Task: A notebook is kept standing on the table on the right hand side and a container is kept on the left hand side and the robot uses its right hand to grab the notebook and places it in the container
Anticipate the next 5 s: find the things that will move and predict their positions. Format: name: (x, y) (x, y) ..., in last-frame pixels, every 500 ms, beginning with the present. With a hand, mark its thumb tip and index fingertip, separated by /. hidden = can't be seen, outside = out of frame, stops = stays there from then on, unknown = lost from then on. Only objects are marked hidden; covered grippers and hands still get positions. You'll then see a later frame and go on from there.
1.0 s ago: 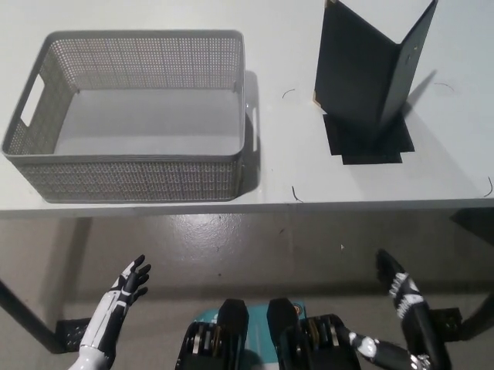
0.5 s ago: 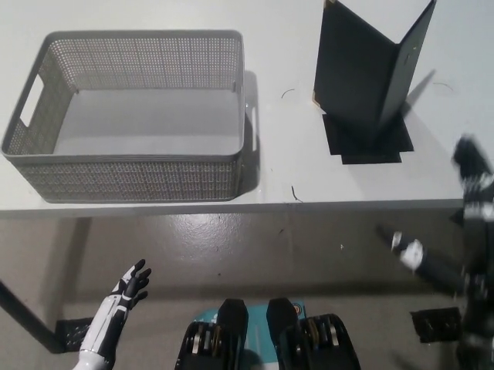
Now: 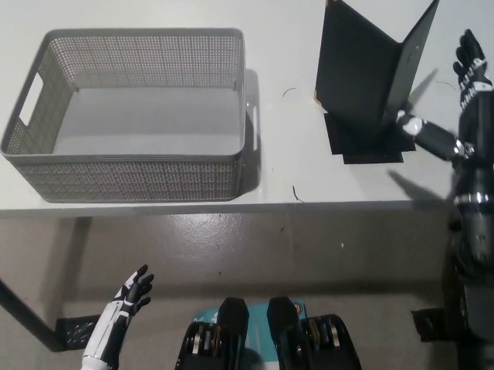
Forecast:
black notebook: (370, 66) (370, 66) (355, 67) (357, 70) (360, 37) (274, 3) (190, 32) (183, 83) (180, 81) (214, 89) (228, 92)
left robot hand: (137, 284)/(146, 266) (137, 286)/(147, 267) (138, 287)/(148, 269) (137, 287)/(147, 267) (140, 291)/(151, 272) (140, 291)/(151, 272) (143, 292)/(153, 273) (148, 292)/(158, 273) (151, 294)/(161, 274) (152, 296)/(162, 278) (153, 298)/(162, 280)
right robot hand: (398, 115)/(469, 31) (375, 91)/(432, 30) (342, 84)/(397, 46) (346, 62)/(396, 49) (350, 27)/(406, 19) outside (179, 12)/(225, 2) (169, 75)/(188, 12) (153, 58)/(196, 0) outside (320, 37)/(431, 0)

